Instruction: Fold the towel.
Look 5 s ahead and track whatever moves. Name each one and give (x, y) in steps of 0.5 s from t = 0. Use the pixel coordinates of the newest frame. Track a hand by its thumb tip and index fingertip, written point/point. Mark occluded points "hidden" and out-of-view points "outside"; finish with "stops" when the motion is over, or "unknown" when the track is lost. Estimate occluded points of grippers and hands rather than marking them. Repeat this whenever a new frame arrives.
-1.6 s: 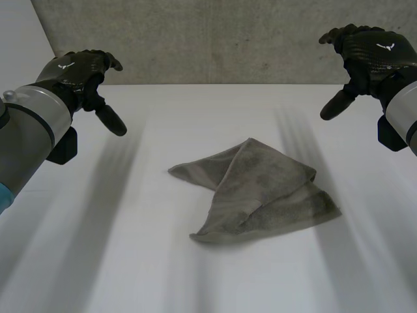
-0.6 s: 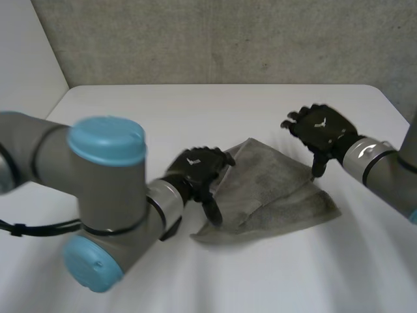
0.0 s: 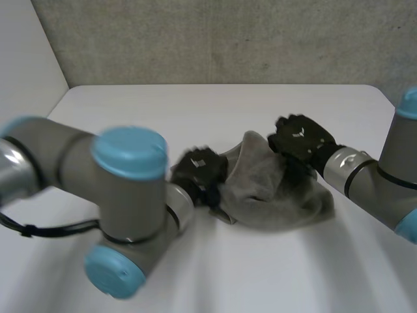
gray towel: (259, 186) (226, 193) (201, 200) (204, 207) (210, 206) (221, 190) (225, 184) (225, 183) (225, 182) (221, 178) (217, 173)
left hand: (214, 203)/(224, 180) (166, 210)/(182, 168) (131, 214)/(151, 161) (148, 202)/(163, 175) (167, 204)/(179, 187) (188, 226)/(201, 194) (207, 229)/(216, 192) (224, 221)/(226, 185) (233, 210)/(229, 174) (206, 193)/(205, 151) (178, 176)/(181, 128)
right hand: (289, 169)/(273, 148) (287, 207)/(261, 164) (285, 231)/(252, 176) (277, 201)/(253, 168) (280, 193)/(258, 164) (297, 216)/(272, 166) (304, 220)/(280, 168) (304, 211)/(284, 170) (303, 198)/(286, 167) (297, 174)/(278, 145) (290, 149)/(271, 123)

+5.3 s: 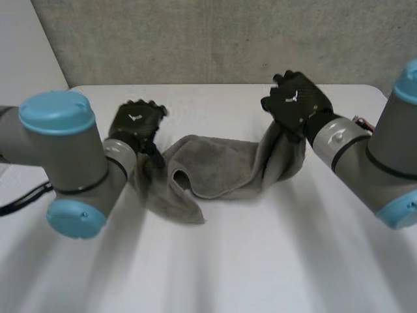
gray towel: (215, 171) (219, 174) (224, 178) (225, 179) (226, 180) (222, 180) (217, 80) (215, 61) (214, 115) (214, 157) (215, 159)
left hand: (162, 166)/(166, 115) (166, 176)/(168, 132) (170, 186)/(170, 150) (172, 179)/(179, 141) (181, 189)/(181, 155) (161, 186)/(163, 167) outside outside outside (111, 187)/(118, 161) (117, 191)/(123, 166)
right hand: (287, 134)/(266, 110) (301, 167)/(280, 139) (314, 201)/(295, 169) (324, 216)/(303, 182) (327, 217)/(306, 183) (327, 195)/(311, 175) outside outside outside (336, 189)/(321, 169) (337, 191)/(322, 171)

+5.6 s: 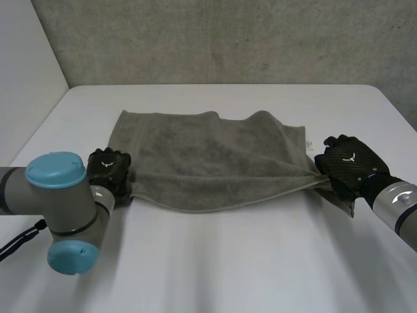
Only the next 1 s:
left hand: (124, 195)/(129, 173) (128, 194)/(134, 177) (143, 195)/(149, 177)

